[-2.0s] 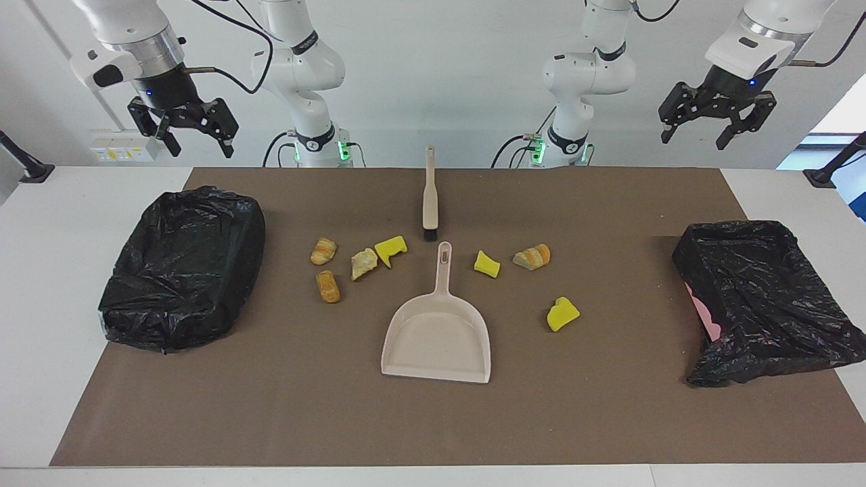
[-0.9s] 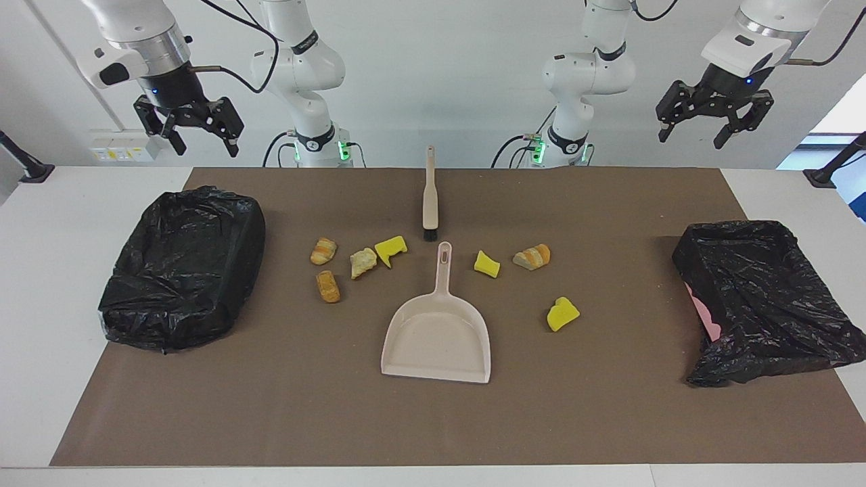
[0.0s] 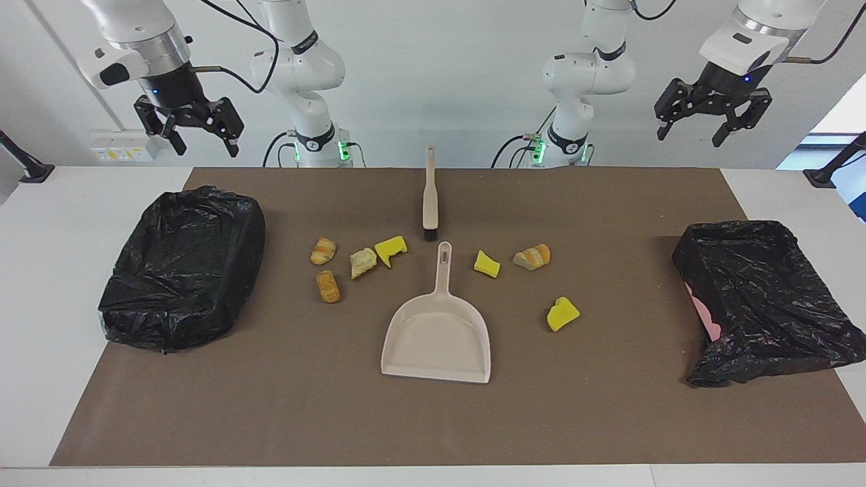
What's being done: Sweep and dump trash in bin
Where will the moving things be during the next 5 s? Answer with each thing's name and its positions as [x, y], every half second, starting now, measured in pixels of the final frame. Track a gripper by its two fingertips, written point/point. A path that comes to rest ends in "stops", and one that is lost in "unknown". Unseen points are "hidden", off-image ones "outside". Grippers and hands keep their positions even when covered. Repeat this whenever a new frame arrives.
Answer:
beige hand brush: [430, 199] [430, 199] [430, 199] [430, 199] [430, 199] [430, 199] [430, 199] [430, 199] [430, 199] [434, 203] [450, 216]
robot's left gripper: [664, 136]/[716, 142] [662, 136]/[713, 142] [649, 133]/[699, 140] [600, 133]/[648, 139] [504, 146]/[545, 151] [461, 150]/[497, 155] [421, 162]/[453, 167] [418, 165]/[448, 171] [416, 166]/[444, 170] [426, 171]/[435, 172] [442, 184]/[451, 184]

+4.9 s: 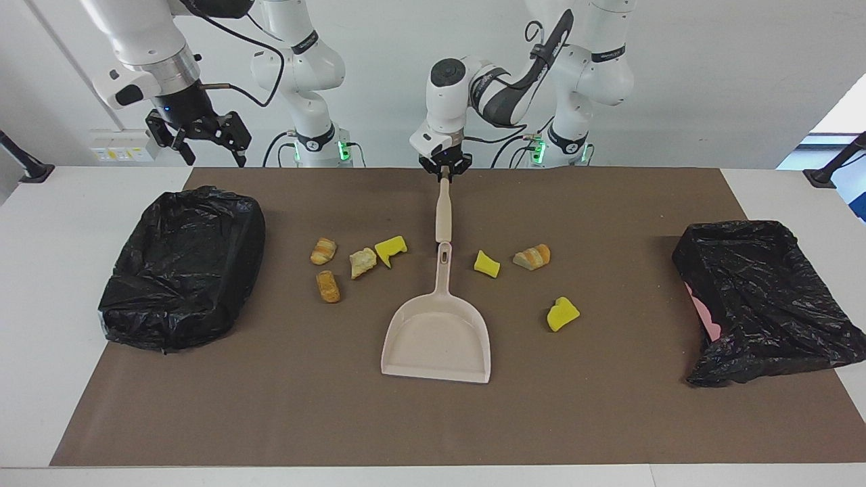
beige hand brush: [444, 211] [488, 244] [526, 254] [565, 251] [597, 249] [592, 251] [574, 248] [559, 231] [577, 219] [592, 210] [597, 206]
beige dustpan: [437, 327] [437, 327] [437, 327] [437, 327] [437, 327] [437, 327] [440, 327] [443, 322] [441, 304] [438, 290] [431, 285]
striped bread roll: [532, 257] [532, 257] [548, 254] [556, 254] [562, 254] [561, 254] [561, 253] [564, 247] [566, 237] [568, 230] [568, 230]
small yellow sponge piece: [486, 264] [513, 272] [554, 274] [591, 280] [621, 284] [616, 287] [597, 289] [581, 278] [594, 270] [608, 260] [622, 249]
robot's left gripper: [438, 180]/[447, 181] [474, 209]/[483, 208] [509, 218]/[518, 216] [561, 213]/[571, 212] [580, 207]/[590, 206] [575, 209]/[585, 208] [555, 215]/[564, 215] [546, 196]/[555, 195] [560, 178]/[569, 178] [582, 174]/[590, 172] [593, 175]/[601, 172]
robot's right gripper: [194, 162]/[241, 164] [227, 171]/[275, 171] [271, 197]/[318, 197] [347, 244]/[391, 245] [401, 267]/[442, 265] [416, 270]/[454, 267] [427, 271]/[444, 269] [426, 267]/[439, 265] [393, 248]/[405, 243] [380, 251]/[387, 243] [373, 255]/[376, 245]

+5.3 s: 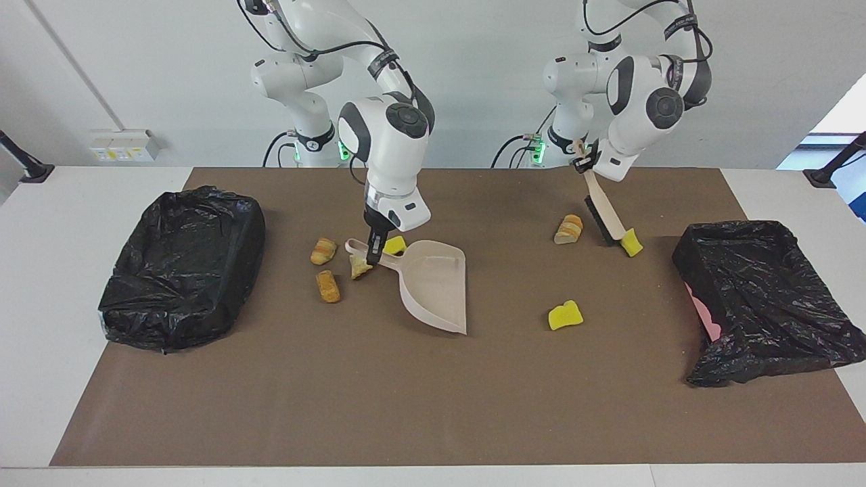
beige hand brush: [601, 204] [573, 213] [554, 232] [528, 246] [494, 246] [501, 238] [584, 232] [623, 237] [588, 238] [527, 239] [500, 241]
beige dustpan: [428, 281] [439, 277] [452, 264] [452, 264] [453, 265] stops
striped bread roll: [568, 230] [559, 234] [540, 255] [515, 271] [476, 279] [463, 282] stops
small yellow sponge piece: [631, 242] [616, 240] [603, 251] [597, 257] [597, 257] [597, 257] [597, 257] [596, 257] [574, 255] [505, 247] [469, 244]
robot's left gripper: [582, 171]/[590, 168] [544, 188]/[551, 183] [522, 213]/[529, 208] [498, 224]/[506, 220] [467, 215]/[475, 213] [471, 203]/[480, 201] [562, 201]/[571, 197] [597, 204]/[606, 200] [567, 208]/[576, 205] [507, 207]/[516, 206] [477, 204]/[486, 204]
robot's right gripper: [372, 263]/[374, 253] [385, 264]/[387, 253] [399, 256]/[400, 245] [399, 257]/[400, 246] [401, 257]/[402, 246] [400, 256]/[402, 246] [407, 254]/[409, 244] stops

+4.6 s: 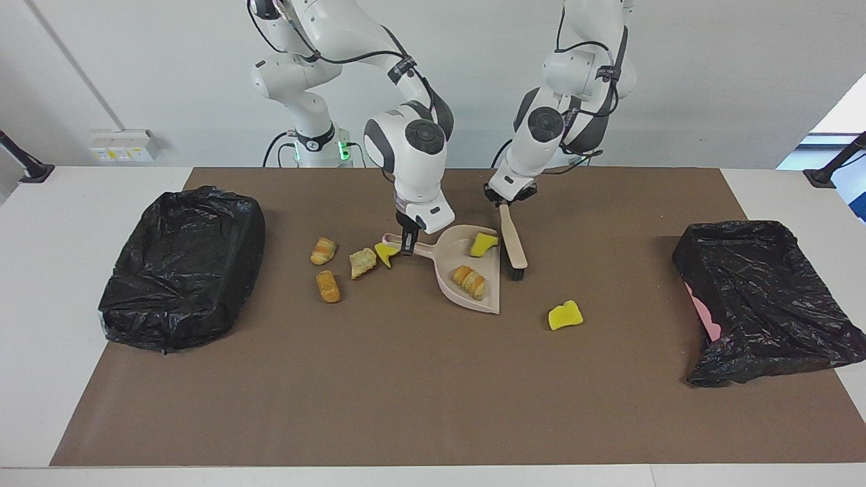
beige hand brush: [510, 237] [497, 242] [583, 282] [619, 308] [587, 304] [532, 279] [517, 250] [520, 236] [504, 227] [480, 211] [472, 204]
beige dustpan: [460, 265] [460, 265] [459, 265] [462, 266] [464, 266] [464, 266] [464, 266] [456, 266] [411, 260] [314, 241] [194, 219]
striped bread roll: [468, 281] [468, 281] [467, 280] [468, 281] [470, 283] [470, 283] [460, 277] [448, 275] [399, 266] [299, 246] [180, 224]
small yellow sponge piece: [483, 243] [463, 245] [461, 245] [464, 246] [467, 246] [467, 246] [466, 246] [458, 245] [417, 237] [326, 217] [212, 197]
rounded yellow sponge piece: [566, 315] [566, 315] [566, 315] [566, 315] [563, 314] [507, 291] [486, 271] [471, 266] [427, 260] [333, 240] [215, 219]
robot's left gripper: [494, 205]/[503, 205] [483, 206]/[492, 206] [562, 243]/[573, 242] [607, 269]/[619, 269] [585, 263]/[596, 264] [538, 242]/[548, 245] [517, 207]/[527, 209] [522, 199]/[532, 199] [494, 200]/[504, 199] [462, 176]/[471, 175] [460, 173]/[468, 173]
robot's right gripper: [407, 254]/[409, 244] [407, 255]/[409, 244] [406, 254]/[408, 244] [408, 252]/[411, 242] [410, 251]/[413, 241] [410, 251]/[413, 241] [410, 251]/[413, 241] [406, 250]/[410, 240] [356, 231]/[362, 222] [250, 207]/[260, 197] [122, 185]/[134, 176]

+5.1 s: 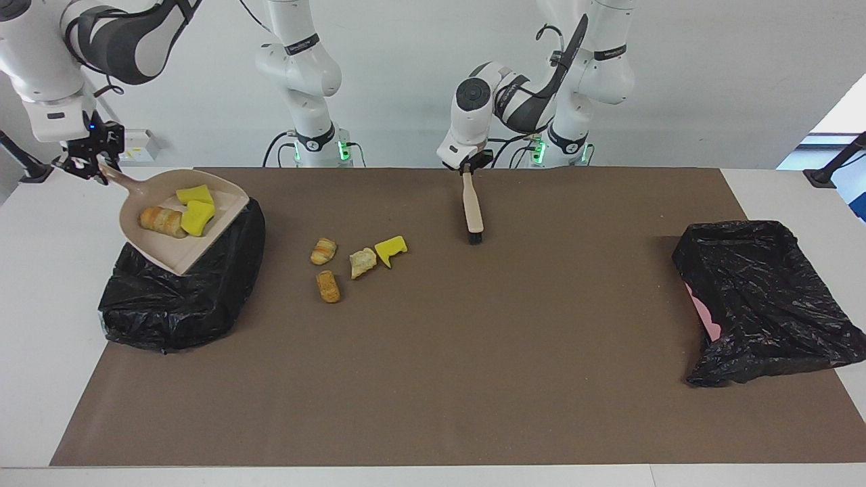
beige dustpan: [176, 216] [142, 218] [138, 215] [129, 204] [142, 174] [241, 205] [328, 238] [398, 284] [453, 310] [473, 317] [476, 319]
striped bread roll: [162, 221] [137, 226] [192, 244] [197, 250] stops
small yellow sponge piece: [195, 195] [169, 200] [197, 208] [189, 213] stops
rounded yellow sponge piece: [198, 216] [173, 222] [208, 230] stops
robot's left gripper: [460, 173]/[468, 173] [460, 173]/[469, 173] [451, 176]/[478, 177] [481, 198]/[520, 200] [561, 179]/[607, 183] [610, 152]/[659, 156] [642, 139]/[691, 143] [658, 129]/[708, 135] [657, 125]/[708, 131] [661, 125]/[711, 131] [667, 124]/[717, 129]
robot's right gripper: [106, 182]/[117, 173] [59, 185]/[68, 175] [59, 197]/[62, 184] [46, 190]/[47, 176] [52, 127]/[60, 116] [162, 150]/[175, 143] [301, 172]/[315, 169] [386, 231]/[400, 230] [453, 251]/[466, 251] [464, 261]/[477, 260] [455, 266]/[480, 265]

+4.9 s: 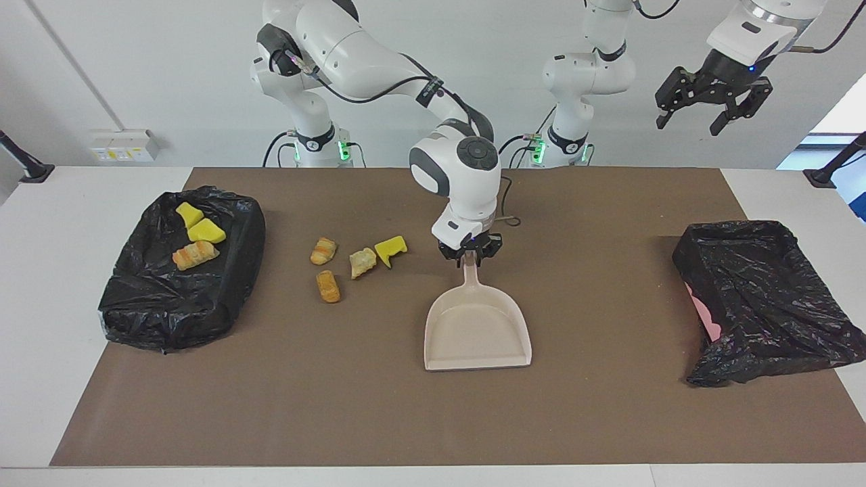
beige hand brush: hidden hidden hidden [470, 200] [470, 200] [470, 200] [470, 200] [469, 200] [460, 196] [425, 191] [367, 200]
beige dustpan: [476, 319] [476, 319] [476, 319] [476, 319] [476, 319] [476, 319] [476, 319] [476, 319] [474, 319] [479, 311] [484, 302]
robot's left gripper: [664, 125]/[714, 130] [669, 122]/[718, 127] [652, 133]/[703, 140] [606, 181]/[656, 188] [537, 229]/[582, 235] [472, 261]/[511, 264] [457, 262]/[493, 263] [461, 264]/[487, 265] [467, 264]/[479, 265] [486, 253]/[499, 256] [522, 245]/[533, 252]
robot's right gripper: [460, 265]/[477, 264] [442, 265]/[481, 264] [447, 214]/[486, 213] [450, 168]/[484, 166] [447, 166]/[478, 163] [452, 171]/[475, 168] [459, 171]/[471, 170] [461, 171]/[469, 170] [456, 166]/[464, 165] [418, 152]/[427, 152] [352, 163]/[362, 165]

